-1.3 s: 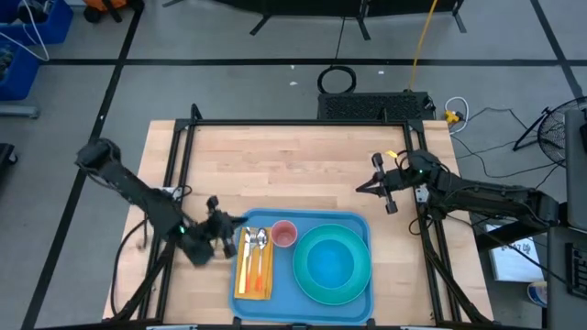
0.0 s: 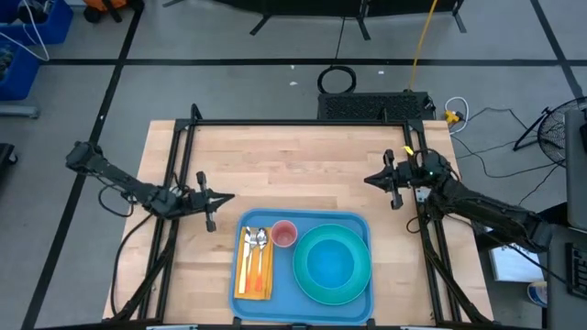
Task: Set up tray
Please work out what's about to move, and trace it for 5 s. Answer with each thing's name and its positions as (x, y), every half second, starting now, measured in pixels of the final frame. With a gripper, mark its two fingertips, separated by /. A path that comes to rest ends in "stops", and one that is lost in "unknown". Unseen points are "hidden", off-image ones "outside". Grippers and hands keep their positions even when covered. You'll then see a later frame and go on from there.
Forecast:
robot's left gripper: (235, 196)/(235, 196) (230, 194)/(230, 194) (227, 196)/(227, 196) (231, 186)/(231, 186) (223, 186)/(223, 186) (229, 189)/(229, 189) stops
robot's right gripper: (365, 179)/(365, 179) (366, 188)/(366, 188) (366, 203)/(366, 203) (367, 203)/(367, 203) (370, 199)/(370, 199) (368, 204)/(368, 204) (369, 203)/(369, 203) (369, 203)/(369, 203) (373, 199)/(373, 199) (373, 199)/(373, 199) (366, 197)/(366, 197)

